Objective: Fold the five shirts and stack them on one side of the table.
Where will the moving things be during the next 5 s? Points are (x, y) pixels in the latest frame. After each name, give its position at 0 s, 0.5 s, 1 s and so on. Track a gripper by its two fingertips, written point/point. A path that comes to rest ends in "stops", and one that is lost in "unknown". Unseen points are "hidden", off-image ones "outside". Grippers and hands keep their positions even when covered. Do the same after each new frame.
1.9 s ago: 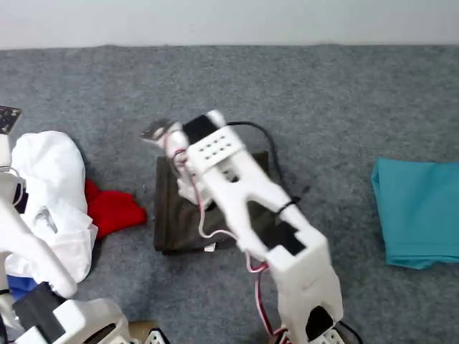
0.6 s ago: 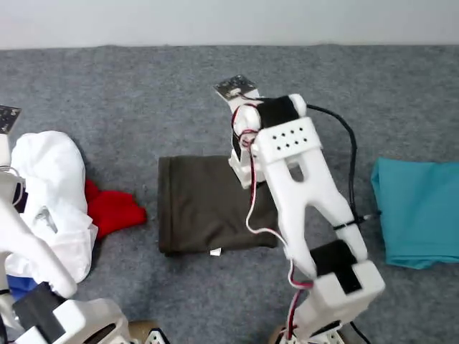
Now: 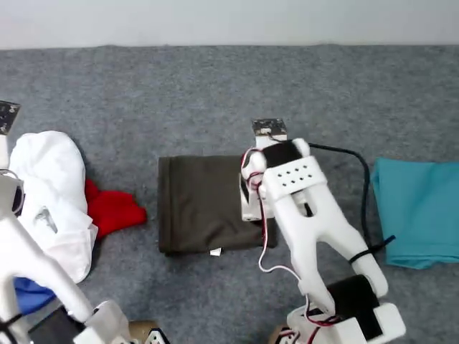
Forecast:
dark olive shirt: (217, 204) (217, 204) (225, 206) (251, 199) (275, 186) (276, 183) (276, 183) (276, 183) (276, 182) (276, 182) (291, 188)
left gripper: (9, 204)/(22, 203) (7, 206)/(20, 205) (7, 206)/(20, 205) (7, 206)/(20, 205) (7, 206)/(20, 205) (7, 206)/(20, 205) (5, 208)/(17, 207) (2, 210)/(12, 211) (0, 212)/(8, 215) stops
right gripper: (255, 219)/(280, 216) (238, 221)/(265, 219) (253, 218)/(267, 216) (291, 197)/(297, 193) (319, 169)/(330, 158) (302, 165)/(324, 158) (288, 171)/(315, 172) (282, 179)/(309, 185) (278, 186)/(302, 196) (285, 193)/(297, 198) (309, 193)/(315, 193)

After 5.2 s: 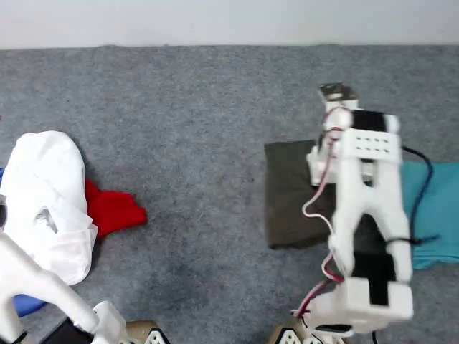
dark olive shirt: (324, 193) (374, 188) (416, 197) (421, 203) stops
white printed shirt: (47, 209) (47, 209) (47, 209) (47, 209) (47, 209) (47, 209) (47, 209) (47, 209) (46, 207) (45, 205) (46, 191)
left gripper: (0, 215)/(5, 217) (0, 215)/(5, 217) (0, 215)/(5, 217) (0, 215)/(5, 217) (0, 215)/(5, 217) (5, 223)/(16, 227) (13, 237)/(35, 244) (24, 247)/(52, 257) (42, 245)/(61, 252) (61, 244)/(70, 247) (62, 205)/(69, 207)
right gripper: (336, 185)/(344, 184) (390, 188)/(397, 186) (432, 190)/(439, 188) (442, 195)/(453, 190) (422, 194)/(443, 186) (391, 193)/(417, 185) (367, 195)/(392, 188) (347, 199)/(371, 194) (345, 211)/(368, 206) (343, 223)/(364, 218) (344, 229)/(365, 224)

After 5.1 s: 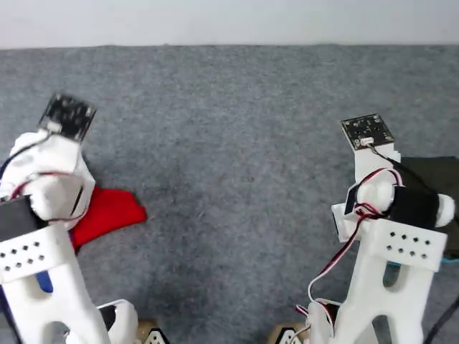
white printed shirt: (47, 188) (122, 185) (165, 200) (169, 209) (169, 209) (169, 208) (168, 207) (163, 203) (151, 206) (140, 208) (140, 208)
left gripper: (61, 195)/(68, 197) (181, 179)/(186, 185) (228, 206)/(238, 216) (163, 222)/(184, 239) (120, 248)/(141, 266) (124, 258)/(140, 275) (124, 252)/(130, 257) (93, 224)/(99, 228) (63, 227)/(68, 229) (32, 231)/(38, 231) (23, 238)/(29, 237)
right gripper: (344, 229)/(366, 224) (344, 229)/(366, 224) (344, 229)/(366, 224) (344, 229)/(366, 224) (344, 229)/(366, 224) (344, 229)/(366, 224) (344, 229)/(365, 224) (332, 230)/(352, 224) (276, 231)/(292, 219) (219, 232)/(232, 214) (199, 250)/(209, 234)

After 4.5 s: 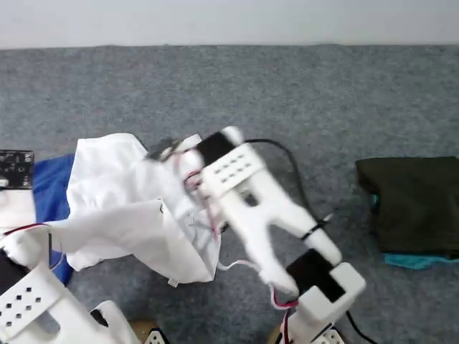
left gripper: (32, 231)/(38, 231) (23, 238)/(29, 237) (14, 244)/(21, 243) (15, 244)/(21, 243) (15, 244)/(22, 243) (18, 245)/(25, 243) (32, 245)/(38, 245) (33, 248)/(39, 248) (28, 250)/(35, 250) (22, 254)/(28, 254) (22, 254)/(29, 254)
right gripper: (219, 232)/(232, 214) (199, 250)/(209, 234) (179, 268)/(187, 254) (202, 262)/(209, 251) (225, 257)/(230, 249) (242, 256)/(246, 249) (234, 274)/(240, 260) (216, 295)/(223, 275) (204, 297)/(209, 281) (199, 294)/(202, 285) (195, 289)/(198, 283)

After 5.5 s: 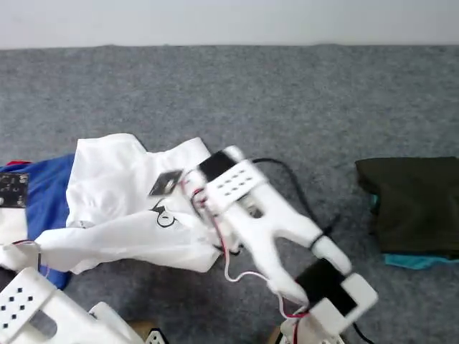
white printed shirt: (141, 206) (150, 199) (158, 198) (164, 201) (164, 201) (164, 200) (164, 199) (166, 195) (165, 183) (190, 154) (221, 143)
left gripper: (19, 251)/(26, 251) (59, 220)/(66, 220) (88, 204)/(95, 206) (92, 210)/(100, 213) (95, 211)/(102, 214) (95, 211)/(102, 214) (95, 211)/(102, 214) (92, 202)/(100, 205) (80, 166)/(89, 168) (42, 87)/(53, 95) (61, 44)/(73, 59)
right gripper: (229, 251)/(232, 245) (258, 211)/(262, 205) (284, 198)/(291, 189) (282, 220)/(295, 201) (264, 230)/(274, 209) (264, 221)/(271, 209) (272, 209)/(276, 202) (290, 181)/(293, 175) (310, 151)/(314, 145) (369, 125)/(376, 118) (379, 71)/(394, 59)

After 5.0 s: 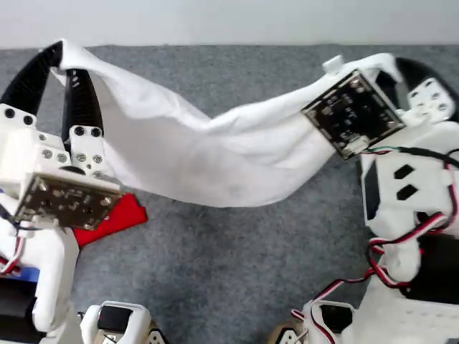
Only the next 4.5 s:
white printed shirt: (221, 143) (228, 158) (235, 173) (239, 179) (239, 173) (240, 167) (239, 185) (237, 204) (237, 211) (237, 216)
left gripper: (61, 44)/(73, 59) (70, 45)/(80, 59) (78, 45)/(87, 59) (93, 44)/(100, 57) (117, 43)/(123, 51) (141, 41)/(146, 45) (138, 85)/(143, 89) (142, 142)/(146, 147) (151, 211)/(154, 217) (159, 244)/(161, 261)
right gripper: (379, 71)/(394, 59) (395, 81)/(408, 71) (412, 91)/(422, 82) (414, 95)/(422, 87) (394, 88)/(401, 81) (374, 81)/(381, 76) (367, 104)/(373, 99) (361, 152)/(366, 147) (359, 184)/(364, 178) (360, 207)/(369, 191)

